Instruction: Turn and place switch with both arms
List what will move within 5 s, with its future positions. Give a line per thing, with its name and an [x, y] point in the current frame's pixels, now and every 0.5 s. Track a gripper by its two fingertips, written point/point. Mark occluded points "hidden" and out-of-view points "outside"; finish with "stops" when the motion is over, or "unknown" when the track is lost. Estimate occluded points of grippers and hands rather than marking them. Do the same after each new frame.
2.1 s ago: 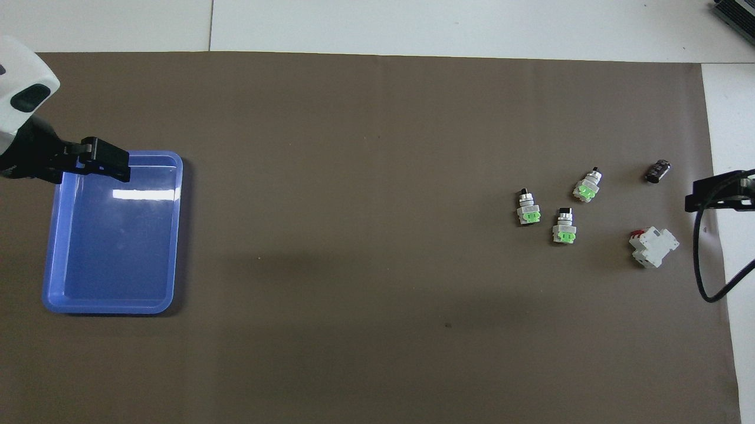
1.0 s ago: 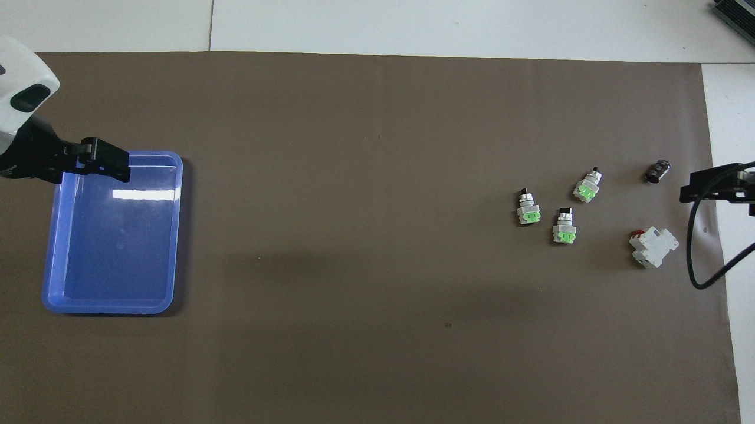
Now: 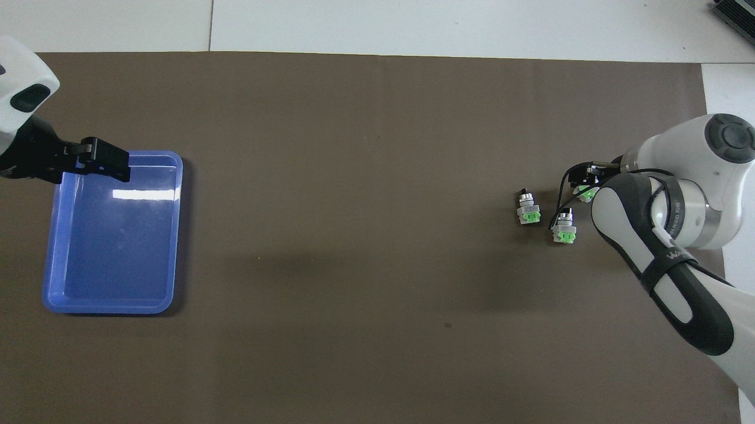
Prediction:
white and green rotary switch: [587, 185] [587, 185] [587, 185] [576, 180] [530, 166] [460, 178] [389, 184] [346, 188] [327, 196] [318, 200] [311, 204]
robot's left gripper: [123, 174]/[59, 176] [123, 174]/[59, 176] [123, 174]/[59, 176] [122, 174]/[59, 176] [122, 174]/[59, 176] [122, 174]/[59, 176] [122, 174]/[58, 176] [153, 168]/[94, 173] [204, 159]/[161, 176] [235, 156]/[209, 178] [267, 171]/[250, 188]
robot's right gripper: [613, 190]/[572, 182] [608, 196]/[570, 188] [600, 194]/[571, 188] [584, 191]/[567, 194] [534, 165]/[524, 182] [438, 188]/[434, 207] [378, 175]/[371, 196] [329, 185]/[321, 208] [323, 189]/[315, 211] [317, 191]/[309, 214] [311, 193]/[302, 216]

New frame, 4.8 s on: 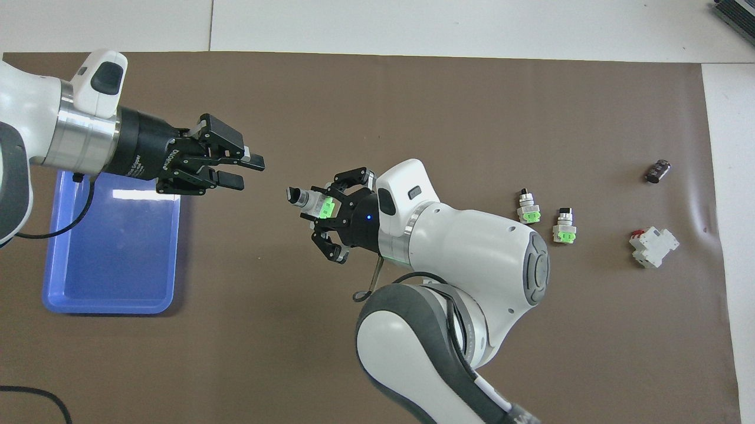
white and green rotary switch: [313, 203] [310, 205] [311, 205] [312, 203] [314, 203] [313, 204] [313, 206] [310, 209] [309, 211] [306, 215] [304, 217]
robot's left gripper: [256, 161]/[237, 180] [285, 179]/[268, 194] [290, 182]/[276, 195] [296, 190]/[286, 198] [294, 193]/[290, 196] [294, 194]/[290, 197] [294, 194]/[291, 199] [292, 197]/[290, 202] [289, 199]/[288, 205] [284, 204]/[284, 209] [281, 206]/[283, 211]
robot's right gripper: [314, 191]/[305, 213] [311, 193]/[303, 216] [312, 193]/[303, 216] [314, 189]/[305, 212] [314, 190]/[305, 212] [314, 191]/[305, 214] [314, 192]/[305, 215] [312, 196]/[303, 219] [310, 199]/[301, 221] [306, 203]/[297, 226] [304, 205]/[296, 227]

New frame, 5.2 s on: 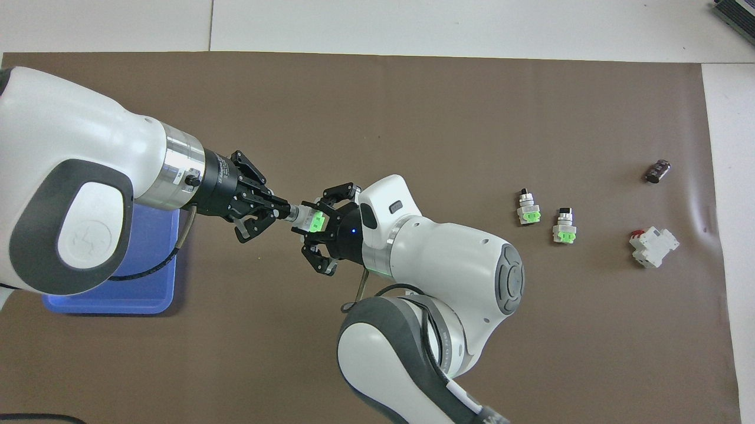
white and green rotary switch: [303, 217] [300, 218] [291, 217] [247, 210] [199, 205] [127, 206] [75, 218] [69, 228] [76, 235] stops
robot's left gripper: [281, 206]/[282, 211] [278, 206]/[280, 211] [273, 207]/[275, 212] [237, 206]/[240, 209] [176, 195]/[179, 200] [88, 195]/[90, 200] [52, 213]/[53, 218] [42, 221]/[40, 225] [60, 229]/[57, 233] [63, 225]/[53, 240] [60, 205]/[37, 232]
robot's right gripper: [304, 205]/[295, 227] [302, 206]/[293, 228] [302, 203]/[291, 227] [323, 179]/[298, 229] [395, 143]/[365, 185] [501, 108]/[465, 139] [587, 96]/[546, 125] [620, 102]/[576, 132] [693, 135]/[635, 143] outside/[713, 183] outside/[703, 215]

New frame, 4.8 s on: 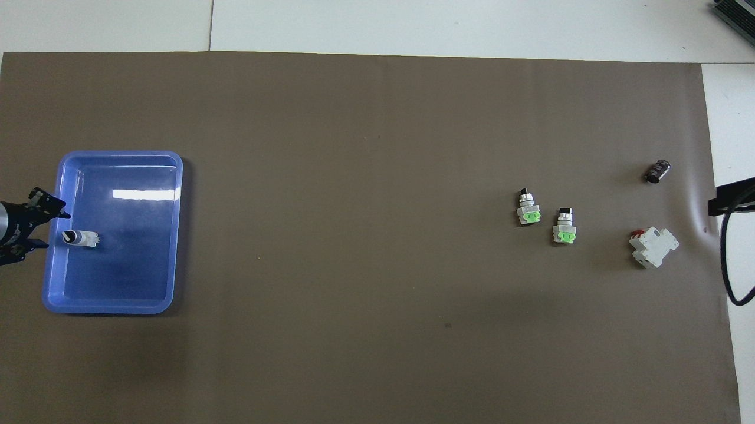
robot's left gripper: [63, 216]/[42, 243] [82, 180]/[55, 206] [152, 166]/[117, 182] [131, 172]/[90, 184] [120, 191]/[77, 196] [123, 180]/[63, 183] [137, 194]/[73, 192] [135, 193]/[72, 192] [135, 189]/[72, 187] stops
robot's right gripper: outside/[715, 207] outside/[701, 215] [754, 219]/[687, 213] [753, 205]/[684, 201] [745, 210]/[678, 205] stops

